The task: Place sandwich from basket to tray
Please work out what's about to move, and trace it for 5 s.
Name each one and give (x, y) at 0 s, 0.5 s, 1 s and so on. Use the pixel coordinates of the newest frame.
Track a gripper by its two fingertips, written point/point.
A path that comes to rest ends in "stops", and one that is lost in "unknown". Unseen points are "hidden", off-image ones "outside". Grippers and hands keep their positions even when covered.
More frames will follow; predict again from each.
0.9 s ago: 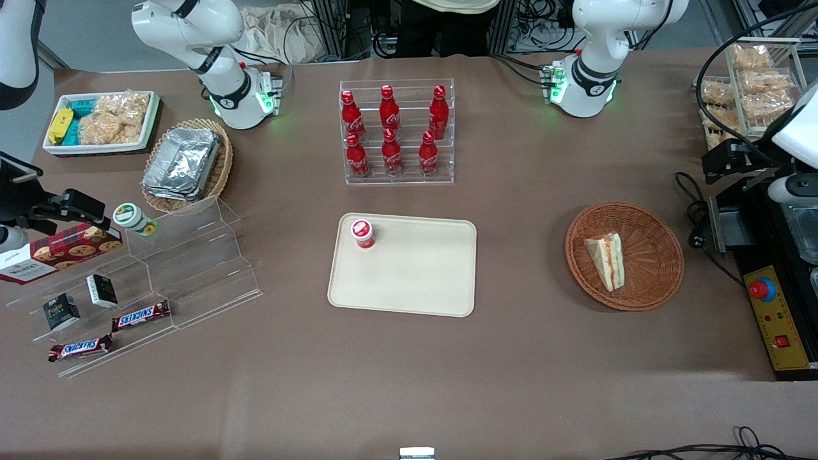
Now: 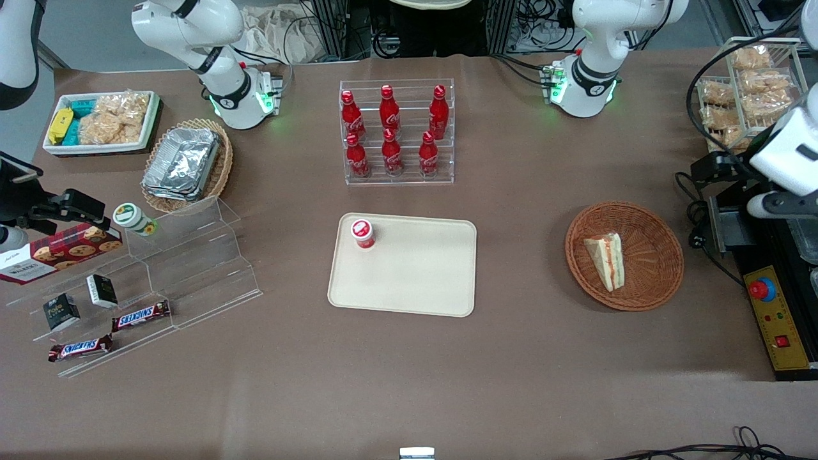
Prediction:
wrapped triangular sandwich: (606, 261) (606, 261) (606, 261) (606, 261) (606, 261) (607, 257) (611, 243) (616, 228) (547, 210) (466, 234) (452, 278)
gripper: (698, 192)/(759, 191) (661, 228)/(709, 218) (619, 268)/(658, 255) (598, 267)/(631, 254) (592, 262)/(623, 250) (598, 260)/(614, 254) (611, 259)/(629, 253) (626, 224)/(650, 220) (530, 179)/(559, 180) (455, 214)/(480, 216) (437, 263)/(458, 265)

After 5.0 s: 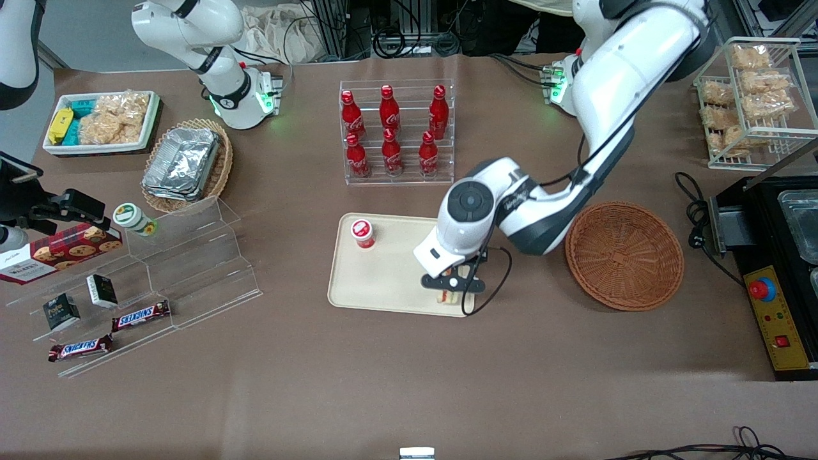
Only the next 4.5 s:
gripper: (440, 266)/(460, 268) (446, 275)/(466, 277) (436, 275)/(470, 278) (455, 266)/(498, 262) (540, 255)/(588, 249) (604, 255)/(655, 249) (674, 242)/(730, 241) (739, 228)/(800, 231) (754, 196)/outside (730, 197)/(789, 196)

